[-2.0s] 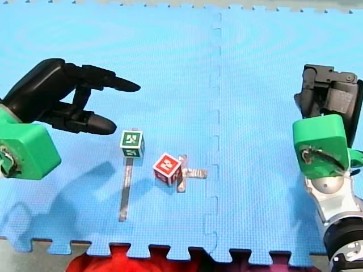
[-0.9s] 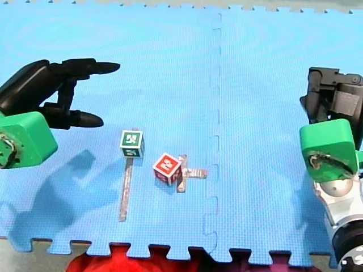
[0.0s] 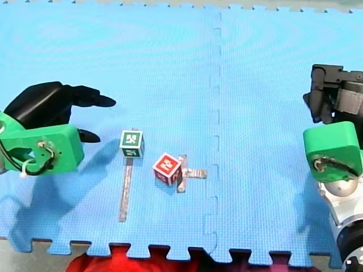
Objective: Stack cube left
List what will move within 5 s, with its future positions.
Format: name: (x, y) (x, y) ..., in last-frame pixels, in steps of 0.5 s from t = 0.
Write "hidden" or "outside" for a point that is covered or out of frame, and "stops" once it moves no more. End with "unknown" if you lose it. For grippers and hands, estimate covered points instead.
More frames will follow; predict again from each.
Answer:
robot's left hand: (79, 136) (83, 141) (91, 144) (97, 144) (91, 145) (90, 143) (92, 142) (101, 151) (102, 157) (104, 157) (108, 156)

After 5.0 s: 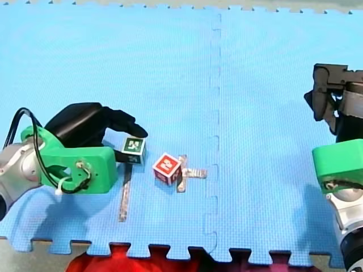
green cube: (134, 150) (130, 152) (130, 140) (142, 113) (151, 115) (164, 125) stops
red cube: (167, 169) (167, 169) (167, 169) (167, 169) (167, 169) (167, 169) (162, 177) stops
robot's left hand: (108, 156) (104, 157) (104, 145) (113, 119) (116, 112) (134, 124) (146, 135) (147, 141) (137, 141) (120, 134) (119, 140)
robot's right hand: (294, 87) (291, 86) (289, 86) (287, 88) (287, 89) (287, 89) (288, 89) stops

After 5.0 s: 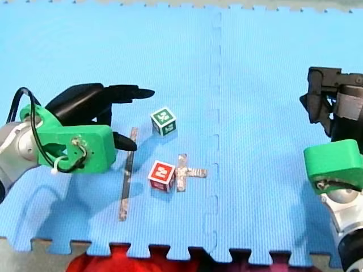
green cube: (164, 122) (164, 122) (164, 122) (164, 122) (164, 123) (164, 124) (163, 124) (162, 125) (156, 126) stops
robot's left hand: (119, 141) (119, 148) (128, 147) (134, 140) (136, 140) (138, 140) (138, 143) (131, 153) (114, 145) (108, 137) (109, 137)
robot's right hand: (289, 91) (289, 90) (289, 92) (287, 94) (287, 97) (290, 99) (294, 99) (295, 95) (296, 92) (293, 93) (291, 94)

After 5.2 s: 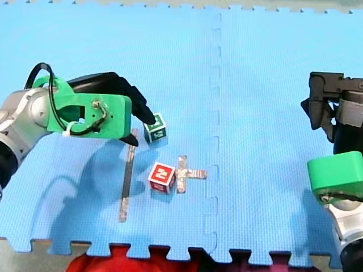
green cube: (155, 127) (154, 127) (155, 125) (150, 123) (142, 122) (146, 122) (146, 122) (146, 120) (146, 115) (142, 113) (141, 114)
robot's left hand: (115, 138) (134, 149) (133, 155) (126, 161) (102, 149) (95, 145) (102, 136) (118, 143) (135, 148) (127, 148) (123, 153)
robot's right hand: (291, 95) (290, 96) (292, 98) (297, 99) (300, 96) (298, 97) (296, 98) (293, 100) (296, 97) (298, 98) (297, 102)

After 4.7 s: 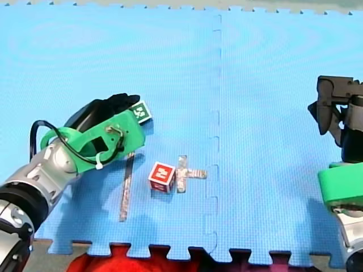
green cube: (140, 113) (142, 114) (140, 118) (140, 122) (144, 126) (153, 142) (154, 144) (154, 144) (154, 141) stops
robot's left hand: (124, 151) (121, 153) (114, 146) (110, 146) (113, 147) (114, 151) (106, 163) (110, 164) (112, 176) (115, 172) (124, 161)
robot's right hand: (298, 99) (297, 103) (299, 104) (296, 104) (295, 106) (293, 107) (292, 106) (293, 107) (295, 107) (295, 107) (292, 110)

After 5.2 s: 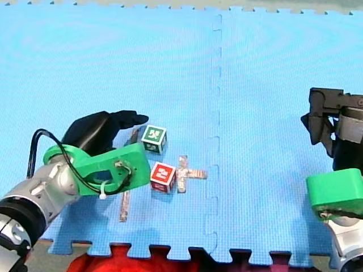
green cube: (154, 140) (157, 145) (158, 149) (158, 150) (158, 150) (158, 150) (158, 150) (158, 144) stops
robot's left hand: (125, 160) (127, 153) (124, 159) (123, 160) (123, 165) (128, 162) (138, 154) (138, 146) (137, 147) (136, 146) (145, 127)
robot's right hand: (291, 110) (290, 111) (289, 112) (289, 114) (288, 114) (286, 115) (284, 115) (286, 113) (286, 114) (284, 115) (284, 117)

